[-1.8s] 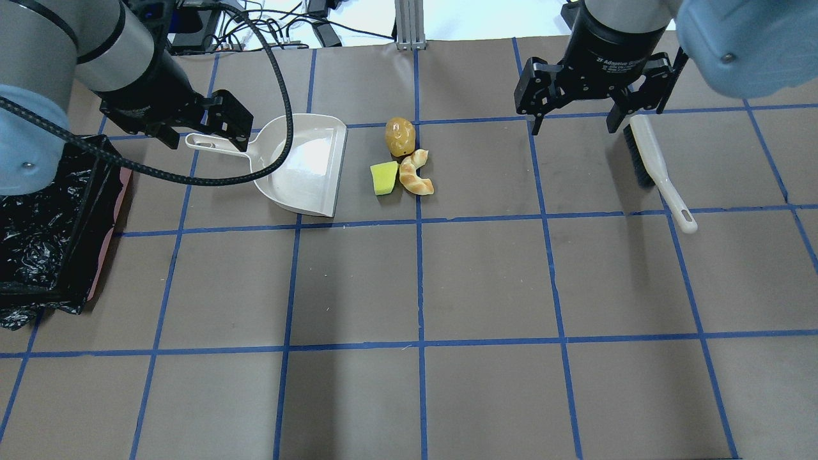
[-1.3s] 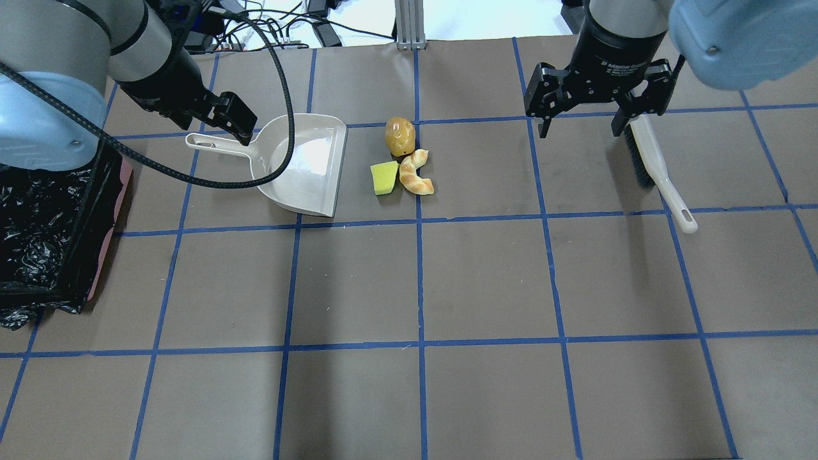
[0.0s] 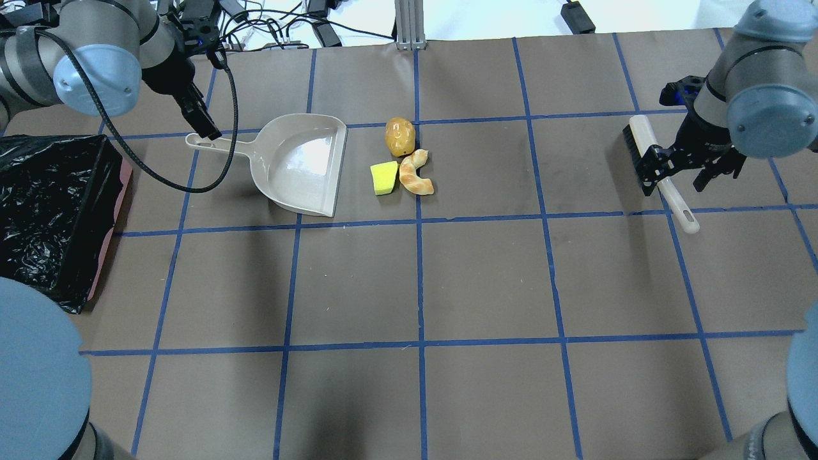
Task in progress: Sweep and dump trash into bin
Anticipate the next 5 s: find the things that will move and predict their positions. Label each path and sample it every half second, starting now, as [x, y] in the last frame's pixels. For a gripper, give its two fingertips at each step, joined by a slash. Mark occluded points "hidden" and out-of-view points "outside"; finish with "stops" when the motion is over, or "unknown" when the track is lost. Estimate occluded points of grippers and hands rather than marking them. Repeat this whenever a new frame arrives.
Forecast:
white hand brush with black bristles: [657, 166] [657, 166] [657, 166] [657, 166] [662, 163] [655, 158] [607, 159] [552, 163] [500, 168] [460, 173] [438, 179]
robot's left gripper: [200, 104]/[219, 139] [215, 102]/[220, 141] [227, 110]/[222, 149] [229, 115]/[220, 153] [234, 124]/[227, 160] [236, 134]/[229, 170] [244, 139]/[236, 174] [251, 145]/[241, 179] [258, 148]/[249, 180] [257, 152]/[250, 178] [256, 160]/[253, 171]
robot's right gripper: [646, 193]/[694, 190] [653, 209]/[698, 205] [658, 216]/[694, 212] [668, 219]/[686, 217] [674, 214]/[689, 213] [662, 207]/[677, 205] [607, 204]/[622, 202] [554, 211]/[569, 208] [501, 218]/[516, 216] [466, 224]/[480, 223] [441, 229]/[454, 229]

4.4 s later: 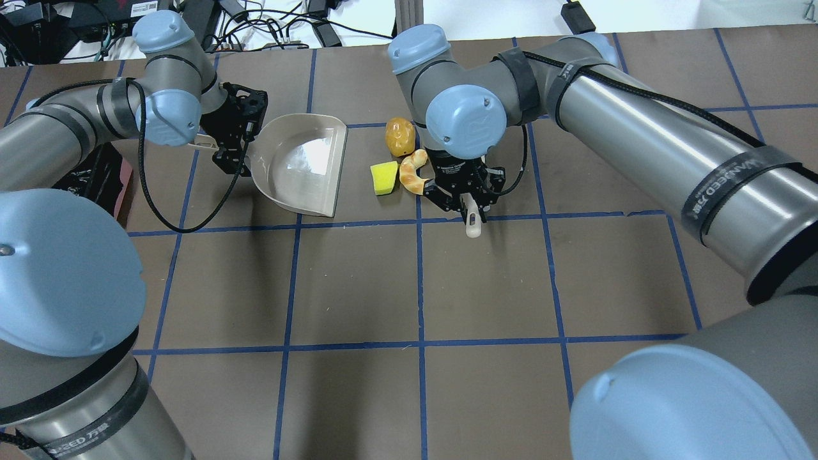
white hand brush with black bristles: [463, 172] [439, 179] [431, 179] [419, 178] [407, 178] [396, 180] [385, 184] [375, 187] [360, 188] [341, 187] [322, 187]
yellow sponge piece: [383, 178] [383, 178] [383, 178] [379, 177] [375, 176] [367, 176] [354, 178] [344, 179] [330, 179] [311, 180] [295, 180]
robot's right gripper: [470, 223]/[484, 221] [442, 229]/[456, 229] [430, 231]/[444, 231] [418, 229]/[431, 229] [403, 229]/[416, 230] [395, 229]/[408, 230] [386, 232]/[400, 233] [373, 238]/[386, 238] [359, 238]/[372, 239] [339, 238]/[352, 239] [318, 235]/[331, 237]

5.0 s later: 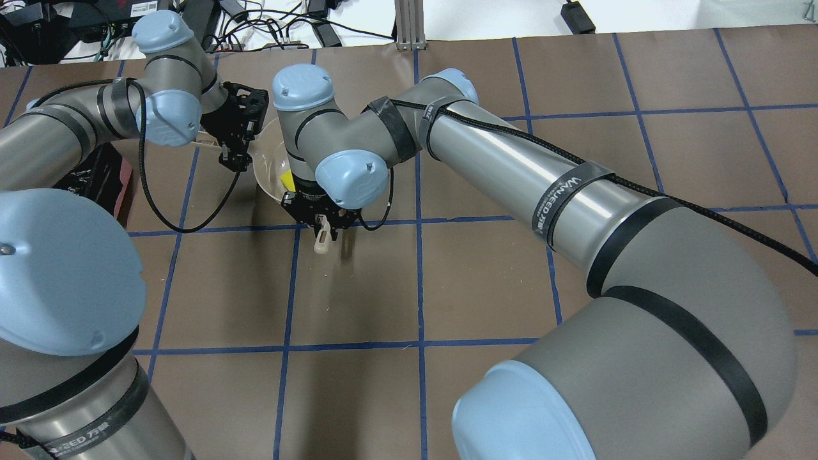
white hand brush with black bristles: [322, 187] [313, 182] [318, 174] [367, 149] [426, 115] [440, 103] [440, 103] [433, 111] [415, 124] [399, 134] [387, 141]
orange-brown toy potato: hidden hidden hidden hidden [385, 129] [385, 129] [385, 129] [385, 129] [379, 131] [370, 132] [360, 133]
robot's right gripper: [318, 235]/[331, 237] [297, 229]/[310, 232] [316, 224]/[330, 225] [366, 204]/[380, 203] [428, 165]/[443, 163] [455, 150]/[468, 146] [457, 147]/[469, 143] [450, 157]/[461, 151] [427, 173]/[439, 169] [409, 188]/[421, 185] [394, 192]/[407, 189]

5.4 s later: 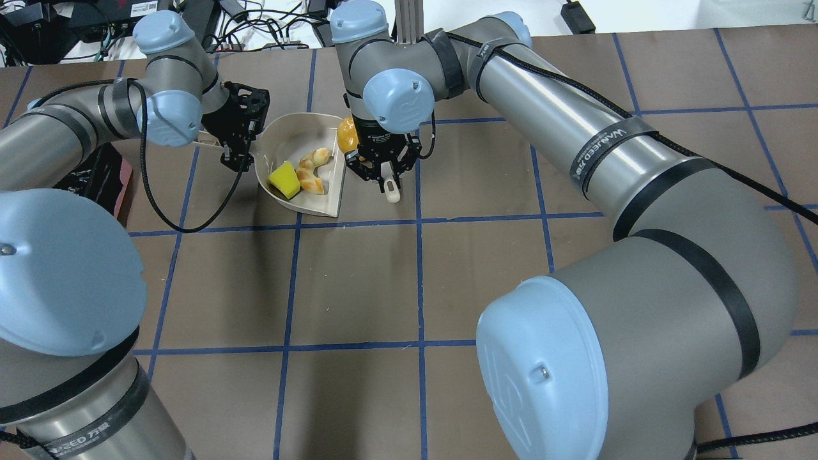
white dustpan: [294, 161] [294, 161] [294, 161] [294, 161] [295, 160] [296, 160] [296, 160] [298, 157] [299, 154] [299, 150] [295, 144]
white hand brush with black bristles: [377, 139] [360, 145] [343, 152] [327, 157] [315, 158] [313, 158] [318, 158] [384, 151] [459, 143] [546, 144] [617, 145]
toy croissant: [312, 171] [310, 171] [309, 171] [306, 170] hidden hidden hidden hidden [307, 156] [308, 152] [306, 146]
orange-brown toy potato: [351, 134] [337, 141] [322, 147] hidden hidden hidden hidden hidden [321, 132] [320, 126] [316, 119]
robot's right gripper: [384, 190]/[397, 187] [367, 197]/[380, 195] [345, 203]/[359, 203] [325, 207]/[339, 208] [310, 208]/[323, 211] [297, 206]/[310, 210] [318, 208]/[331, 211] [361, 205]/[375, 207] [443, 194]/[457, 196] [538, 193]/[554, 194] [638, 193]/[653, 193]

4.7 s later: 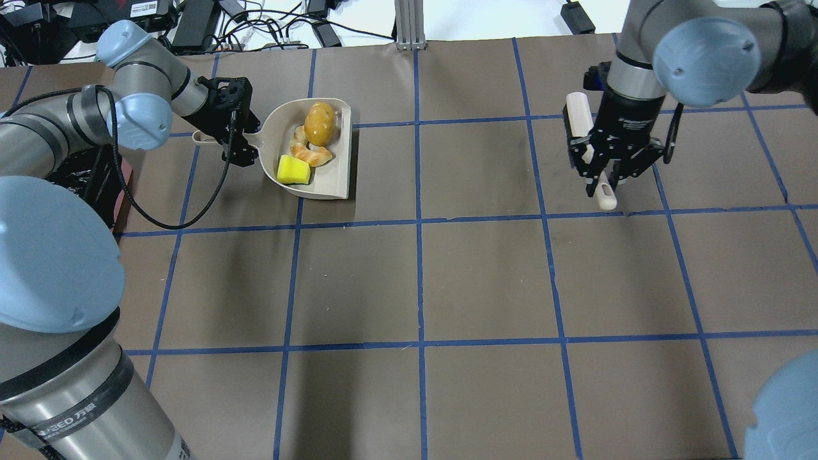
white dustpan: [299, 147] [287, 138] [253, 118] [179, 105] [137, 101] [40, 115] [4, 167] [0, 192] [0, 199] stops
white hand brush with black bristles: [588, 146] [635, 145] [658, 150] [661, 157] [662, 160] stops
yellow sponge piece: [293, 170] [284, 163] [252, 146] [180, 135] [138, 133] [34, 149] hidden hidden hidden hidden hidden
toy croissant: [309, 149] [299, 141] [264, 122] [192, 109] [148, 105] [38, 120] hidden hidden hidden [4, 211] [6, 215]
orange-brown toy potato: [320, 123] [309, 114] [271, 91] [195, 76] [150, 70] [30, 86] hidden hidden [7, 171] [40, 211] [60, 228]
robot's left gripper: [268, 156]/[267, 159] [260, 150]/[260, 153] [229, 137]/[229, 141] [163, 126]/[163, 130] [73, 134]/[73, 138] outside outside outside outside outside outside
robot's right gripper: [585, 195]/[601, 195] [660, 192]/[675, 191] [671, 196]/[685, 196] [672, 206]/[686, 206] [674, 208]/[688, 207] [673, 208]/[687, 208] [669, 208]/[691, 207] [668, 208]/[691, 207] [668, 207]/[692, 206] [673, 181]/[715, 178] [691, 151]/[748, 146]

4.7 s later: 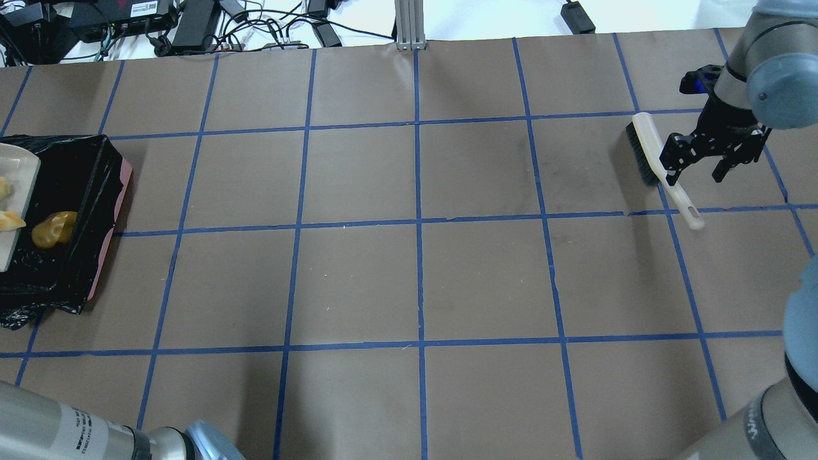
white dustpan: [0, 204] [0, 203] [0, 200] [0, 193] [5, 182] [55, 147] [119, 139] [233, 148] [270, 155] [286, 162] [298, 167]
toy croissant: [4, 211] [8, 218] [17, 226] [39, 238] [59, 248] [59, 248] [59, 248] [59, 248] hidden hidden hidden
orange-brown toy potato: [55, 229] [65, 228] [72, 227] stops
robot's left gripper: outside outside outside outside outside outside [104, 142]/[103, 146] [197, 150]/[196, 153] [240, 163]/[239, 167] [259, 166]/[258, 169] [261, 167]/[260, 170]
robot's right gripper: [679, 164]/[733, 160] [693, 142]/[755, 136] [627, 117]/[696, 117] [564, 116]/[634, 117] [567, 117]/[640, 117] [575, 115]/[649, 113] stops

